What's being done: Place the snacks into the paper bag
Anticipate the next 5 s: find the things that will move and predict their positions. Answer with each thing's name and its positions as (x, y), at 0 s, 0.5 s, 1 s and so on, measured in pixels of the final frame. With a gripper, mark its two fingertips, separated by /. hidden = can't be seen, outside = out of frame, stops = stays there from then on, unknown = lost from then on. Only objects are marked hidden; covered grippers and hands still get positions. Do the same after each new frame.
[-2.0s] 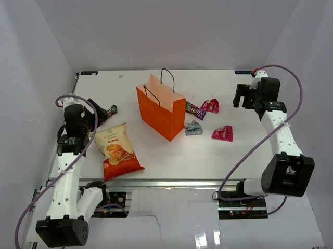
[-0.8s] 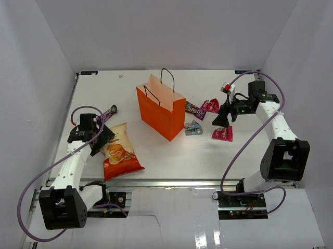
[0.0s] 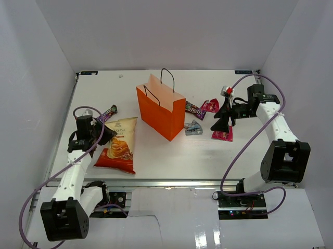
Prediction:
cassava chips bag: (118, 146) (113, 130) (98, 86) (102, 50) (128, 40) (159, 51) (169, 64) (168, 75) (168, 81) (167, 85) (168, 81)
robot's left gripper: (114, 134)/(116, 133) (109, 120)/(111, 119) (91, 79)/(93, 78) (94, 42)/(96, 42) (132, 32)/(133, 32) (152, 43)/(154, 44) (162, 57)/(163, 57) (161, 68)/(162, 68) (161, 75)/(162, 75) (159, 80)/(160, 81) (160, 75)/(161, 75)
robot's right gripper: (210, 128)/(213, 117) (203, 128)/(205, 116) (203, 127)/(205, 114) (204, 127)/(205, 115) (204, 129)/(206, 117) (205, 130)/(207, 118) stops

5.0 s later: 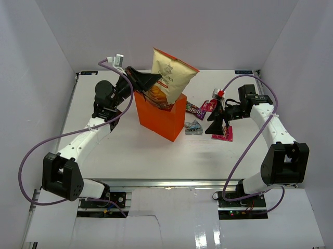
cassava chips bag: (168, 81) (171, 79) (172, 82) (174, 92) (175, 98) (175, 98) (175, 99) (175, 99) (175, 98) (174, 97) (174, 94)
orange paper bag: (161, 110) (162, 110) (162, 110) (163, 112) (165, 113) (165, 113) (164, 113) (164, 113) (164, 113) (163, 112) (168, 113)
robot's left gripper: (160, 75)/(161, 75) (161, 71)/(162, 71) (165, 76)/(166, 76) (167, 90)/(167, 90) (168, 95)/(168, 95) (164, 89)/(166, 92) (147, 69)/(154, 74) (123, 90)/(136, 93) (123, 100)/(134, 102) (122, 103)/(134, 104) (123, 104)/(135, 105)
robot's right gripper: (205, 132)/(207, 120) (205, 132)/(207, 120) (204, 133)/(207, 121) (204, 133)/(207, 122) (204, 134)/(206, 123) (204, 131)/(207, 120) (204, 91)/(213, 76) (183, 89)/(198, 75) (186, 91)/(191, 87) (186, 89)/(186, 89) (180, 75)/(180, 75)

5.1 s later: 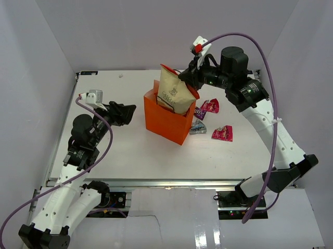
cassava chips bag: (174, 94) (166, 103) (162, 108) stops
slim purple candy packet: hidden hidden hidden (106, 115) (106, 115) (106, 113) (109, 89) (144, 76) (153, 86) (151, 99) (151, 98)
robot's left gripper: (123, 104)/(135, 105) (122, 105)/(134, 105) (113, 107)/(128, 101) (102, 109)/(118, 109) (106, 111)/(120, 113) (109, 114)/(112, 115) (113, 89)/(116, 89) (151, 71)/(153, 73) (162, 76)/(167, 82) (150, 68)/(162, 77) (114, 94)/(133, 96)
robot's right gripper: (178, 75)/(178, 75) (167, 81)/(173, 73) (192, 81)/(202, 66) (209, 117)/(216, 105) (213, 118)/(221, 107) (213, 119)/(220, 108) (212, 118)/(220, 108) (212, 117)/(220, 106) (213, 117)/(220, 106) (213, 116)/(224, 106) (197, 107)/(206, 97)

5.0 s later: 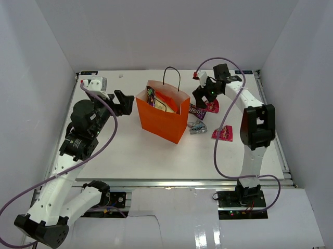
purple and brown M&M's packet: (195, 110) (195, 110) (197, 110) (204, 79) (171, 86) (163, 96) stops
silver-blue snack packet: (198, 127) (198, 127) (198, 127) (198, 127) (198, 127) (198, 127) (198, 127) (198, 127) (195, 123) (205, 105) (179, 74)
robot's left gripper: (114, 94)/(133, 96) (116, 119)/(131, 114) (119, 121)/(134, 115) (125, 121)/(139, 117) (131, 120)/(144, 118) (131, 121)/(144, 120) (141, 127)/(152, 127) (141, 133)/(152, 131) (138, 133)/(149, 130) (137, 133)/(149, 131) (137, 130)/(149, 129)
robot's right gripper: (197, 107)/(206, 97) (193, 115)/(198, 106) (196, 113)/(197, 111) (207, 80)/(208, 79) (170, 86)/(171, 83) (167, 90)/(172, 81) (199, 115)/(205, 107) (199, 127)/(209, 125) (199, 126)/(202, 125) (209, 111)/(209, 110) (185, 78)/(185, 78)

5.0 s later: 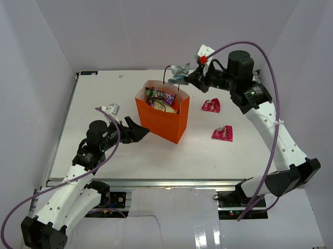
cassava chips bag: (164, 110) (164, 110) (164, 110) (164, 110) (163, 111) (160, 114) stops
silver-blue snack packet: (180, 74) (162, 89) (159, 103) (159, 103) (158, 104) (151, 107) stops
yellow snack packet: hidden hidden hidden hidden hidden hidden hidden hidden hidden (196, 96) (193, 82)
robot's left gripper: (137, 130)/(149, 129) (136, 128)/(147, 129) (135, 130)/(147, 130) (135, 131)/(147, 130) (132, 127)/(144, 127) (130, 126)/(142, 125) (129, 125)/(142, 124) (128, 126)/(141, 124) (128, 127)/(140, 124) (126, 128)/(138, 125) (125, 121)/(139, 121)
robot's right gripper: (185, 78)/(185, 78) (169, 90)/(169, 90) (166, 97)/(170, 89) (199, 87)/(205, 81) (191, 110)/(195, 107) (179, 124)/(182, 121) (182, 111)/(186, 107) (174, 109)/(180, 102) (171, 112)/(175, 108) (188, 110)/(190, 109) (200, 84)/(203, 81)

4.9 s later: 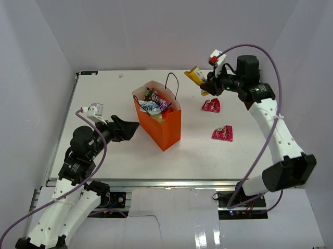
purple and brown M&M's packet: (160, 101) (157, 101) (152, 105) (148, 108) (148, 108) (148, 108) hidden hidden hidden hidden (148, 108)
yellow snack packet: (198, 80) (166, 90) (150, 105) (145, 114) (145, 114) hidden hidden (145, 114) (145, 114) hidden hidden
pink snack packet: (223, 133) (223, 133) (223, 133) (223, 133) (223, 133) (223, 133) (223, 133) (221, 133) (214, 117) (159, 90) (157, 113)
robot's left gripper: (125, 123)/(138, 122) (126, 119)/(139, 121) (122, 123)/(134, 125) (130, 89)/(143, 94) (194, 87)/(207, 94) (214, 103)/(226, 112) (199, 99)/(213, 108) (187, 92)/(203, 101) (169, 92)/(184, 101) (156, 84)/(169, 98) (146, 91)/(158, 104)
robot's right gripper: (201, 86)/(203, 83) (165, 94)/(167, 90) (158, 99)/(164, 89) (194, 68)/(205, 57) (222, 117)/(231, 112) (227, 135)/(228, 120) (221, 133)/(221, 121) (222, 133)/(222, 130) (218, 116)/(218, 115) (163, 90)/(164, 89) (154, 88)/(162, 77)

